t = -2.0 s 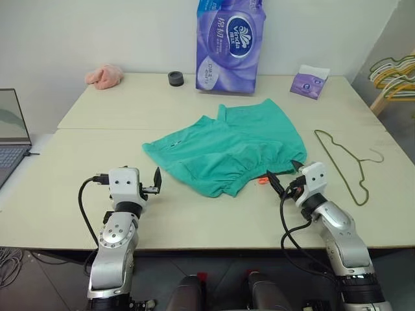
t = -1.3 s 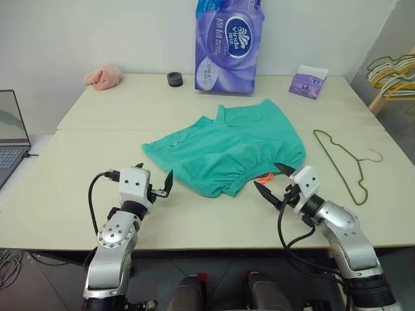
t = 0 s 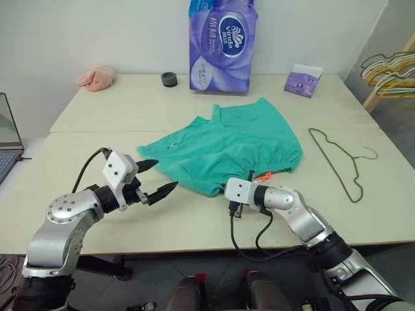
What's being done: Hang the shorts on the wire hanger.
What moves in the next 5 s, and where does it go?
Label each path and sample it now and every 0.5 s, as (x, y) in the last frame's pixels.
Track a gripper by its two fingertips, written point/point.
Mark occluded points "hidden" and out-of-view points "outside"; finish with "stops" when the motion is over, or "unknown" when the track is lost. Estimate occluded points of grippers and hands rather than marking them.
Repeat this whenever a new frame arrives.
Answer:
green shorts: (224, 148) (235, 159) (237, 159) (236, 144) (230, 92) (224, 40) (210, 144) (211, 186) (213, 189) (216, 191) (216, 192)
green wire hanger: (340, 162) (336, 160) (333, 158) (331, 156) (328, 152) (325, 148) (315, 148) (323, 153) (327, 155) stops
left gripper: (159, 161)/(178, 182) (176, 167)/(190, 192) (173, 165)/(180, 192) (175, 159)/(175, 162) (166, 81)/(166, 84) (158, 3)/(158, 6) (169, 180)/(169, 183) (165, 259)/(164, 267) (175, 242)/(173, 270) (198, 187)/(201, 214) (222, 154)/(227, 182)
right gripper: (219, 193)/(219, 189) (248, 208)/(248, 201) (256, 203)/(257, 196) (259, 176)/(260, 169) (262, 91)/(263, 85) (266, 6)/(266, 2) (251, 154)/(251, 150) (263, 209)/(261, 203) (272, 211)/(270, 195) (296, 167)/(312, 153) (331, 161)/(353, 146)

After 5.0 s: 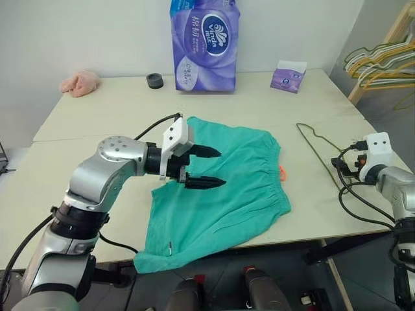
green shorts: (216, 192) (208, 195) (211, 195) (208, 195) (207, 196) (207, 196) (207, 196) (207, 196) (207, 196) (209, 195) (211, 194)
green wire hanger: (329, 156) (320, 155) (324, 156) (283, 145) (249, 140) (237, 141) (228, 143) (228, 163) (237, 163) (236, 161) (235, 160)
left gripper: (222, 154)/(227, 182) (229, 153)/(231, 183) (220, 149)/(224, 176) (196, 136)/(204, 157) (187, 139)/(194, 157) (194, 156)/(198, 165) (199, 170)/(200, 172) (193, 179)/(193, 181) (199, 176)/(200, 179) (201, 168)/(202, 178) (202, 161)/(204, 177)
right gripper: (331, 161)/(353, 146) (329, 163)/(345, 157) (333, 163)/(334, 160) (298, 145)/(299, 143) (268, 133)/(269, 131) (258, 133)/(258, 131) (248, 135)/(249, 132) (265, 163)/(272, 128) (259, 196)/(264, 168) (257, 191)/(260, 176) (255, 187)/(255, 183)

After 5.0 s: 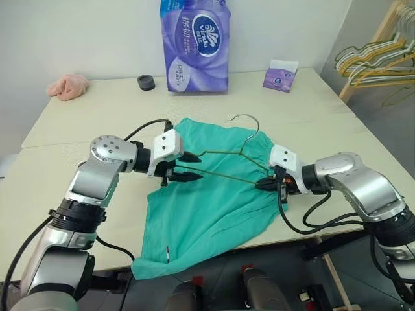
green shorts: (211, 194) (211, 194) (210, 194) (207, 195) (207, 195) (206, 195) (205, 193) (198, 193) (193, 195) (191, 199) (188, 203)
green wire hanger: (235, 160) (287, 165) (315, 178) (322, 187) (311, 181) (296, 172) (281, 149) (258, 143) (237, 147) (229, 157) (226, 157)
left gripper: (202, 161)/(204, 177) (184, 148)/(190, 161) (190, 158)/(194, 171) (196, 163)/(198, 177) (195, 164)/(198, 178) (185, 155)/(189, 169) (186, 153)/(191, 166) (173, 121)/(182, 143) (172, 108)/(178, 138) (187, 131)/(185, 160) (193, 144)/(189, 165)
right gripper: (255, 187)/(255, 183) (294, 197)/(294, 194) (312, 212)/(313, 210) (318, 224)/(318, 221) (305, 216)/(305, 214) (289, 206)/(290, 204) (271, 179)/(272, 178) (259, 176)/(260, 173) (250, 177)/(250, 174) (249, 180)/(249, 178) (244, 178)/(245, 175)

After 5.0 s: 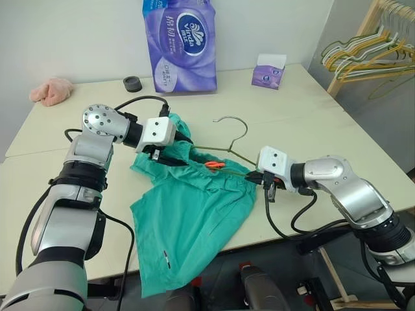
green shorts: (188, 203) (187, 203) (186, 201) (186, 200) (187, 200) (194, 200) (203, 205) (204, 207) (200, 205) (193, 201) (194, 199)
green wire hanger: (226, 157) (228, 157) (227, 165) (220, 139) (219, 133) (216, 135) (208, 142) (200, 146) (190, 151) (179, 156) (184, 145)
left gripper: (193, 144)/(189, 165) (190, 161)/(190, 163) (187, 167)/(187, 169) (186, 158)/(186, 160) (186, 156)/(186, 158) (182, 159)/(182, 162) (174, 165)/(174, 167) (168, 169)/(168, 172) (157, 171)/(157, 174) (144, 173)/(144, 175) (154, 168)/(153, 171)
right gripper: (244, 178)/(245, 175) (248, 176)/(249, 172) (288, 190)/(286, 162) (259, 185)/(274, 168) (236, 189)/(253, 175) (247, 179)/(252, 174) (256, 174)/(259, 171) (258, 173)/(261, 170) (267, 171)/(270, 168) (280, 167)/(281, 165) (256, 176)/(263, 166)

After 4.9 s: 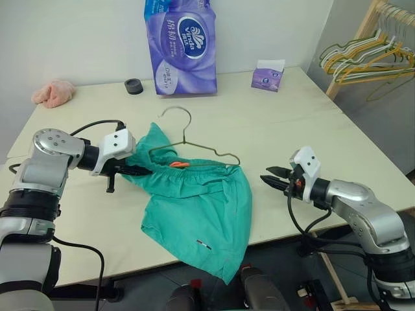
green shorts: (195, 200) (194, 196) (195, 193) (198, 189) (205, 192) (204, 192) (205, 192) (207, 192) (207, 192) (209, 194) (213, 197)
green wire hanger: (184, 150) (185, 124) (186, 113) (184, 112) (188, 124) (181, 128) (180, 130) (180, 133) (182, 137) (188, 147) (197, 157)
left gripper: (152, 171)/(152, 174) (158, 156)/(158, 158) (161, 149)/(160, 152) (160, 148)/(160, 151) (157, 158)/(157, 161) (151, 157)/(150, 159) (151, 159)/(151, 161) (151, 161)/(151, 163) (151, 162)/(151, 164) (156, 169)/(156, 172) (164, 177)/(164, 180)
right gripper: (260, 176)/(266, 168) (240, 173)/(250, 158) (235, 166)/(244, 154) (243, 150)/(245, 147) (254, 152)/(257, 149) (252, 153)/(255, 150) (255, 152)/(258, 149) (258, 150)/(261, 148) (255, 154)/(258, 152) (249, 157)/(254, 152) (247, 172)/(259, 154)

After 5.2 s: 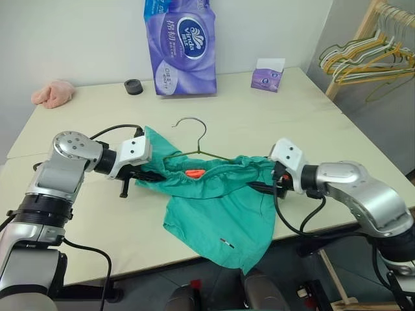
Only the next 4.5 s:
green shorts: (213, 198) (213, 198) (215, 199) (229, 199) (276, 199) (348, 194) (402, 173) (403, 171) (400, 167) (399, 165)
green wire hanger: (199, 159) (200, 159) (206, 161) (234, 158) (313, 155) (396, 159) hidden hidden hidden hidden
left gripper: (166, 178)/(166, 180) (167, 178)/(167, 179) (165, 163)/(167, 175) (161, 141)/(167, 163) (194, 135)/(200, 162) (265, 141)/(268, 177) (297, 114)/(303, 153) (308, 98)/(318, 136) (307, 99)/(315, 136) (302, 99)/(310, 136)
right gripper: (246, 183)/(262, 159) (232, 179)/(241, 160) (234, 178)/(235, 176) (258, 182)/(259, 179) (319, 189)/(320, 186) (383, 199)/(384, 196) outside outside outside outside

